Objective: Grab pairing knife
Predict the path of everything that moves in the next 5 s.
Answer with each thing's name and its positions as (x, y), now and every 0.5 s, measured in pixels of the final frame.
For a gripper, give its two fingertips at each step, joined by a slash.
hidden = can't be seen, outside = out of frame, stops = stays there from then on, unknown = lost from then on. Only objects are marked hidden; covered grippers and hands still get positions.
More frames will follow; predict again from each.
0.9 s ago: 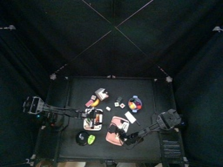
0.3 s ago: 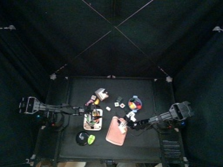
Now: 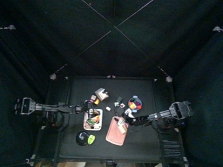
left gripper: (88, 118)/(95, 114) (85, 115)/(93, 111) (85, 112)/(94, 107) (89, 108)/(97, 103) (94, 105)/(102, 99) stops
right gripper: (118, 123)/(125, 113) (115, 117)/(123, 107) (114, 111)/(122, 102) (113, 106)/(122, 98) (113, 103)/(121, 94) (111, 100)/(120, 92) (111, 100)/(120, 93) (110, 102)/(118, 94) (107, 101)/(116, 94) stops

